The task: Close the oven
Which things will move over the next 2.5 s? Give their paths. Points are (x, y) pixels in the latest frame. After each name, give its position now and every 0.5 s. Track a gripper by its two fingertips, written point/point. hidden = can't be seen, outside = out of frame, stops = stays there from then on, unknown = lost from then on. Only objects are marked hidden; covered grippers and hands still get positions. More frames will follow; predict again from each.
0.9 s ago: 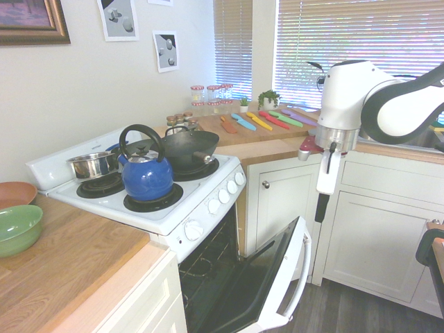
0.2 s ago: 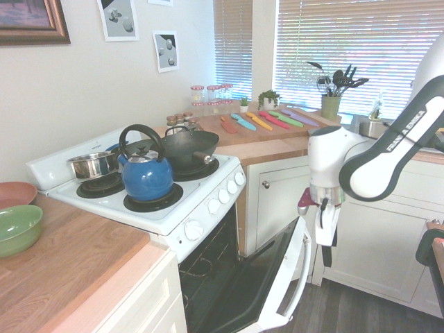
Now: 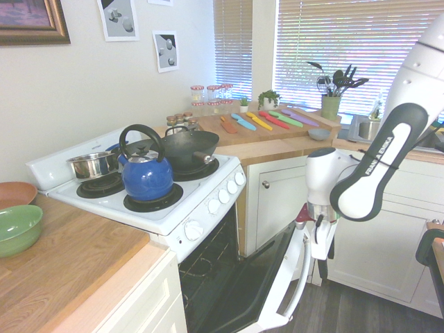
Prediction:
white oven door: (255, 284) (255, 284) (255, 284) (250, 284) (236, 283) (221, 282)
robot gripper: (324, 278)/(331, 259) (308, 296)/(315, 276) (297, 298)/(305, 279) (281, 302)/(291, 282) (252, 287)/(264, 270) (223, 272)/(237, 257)

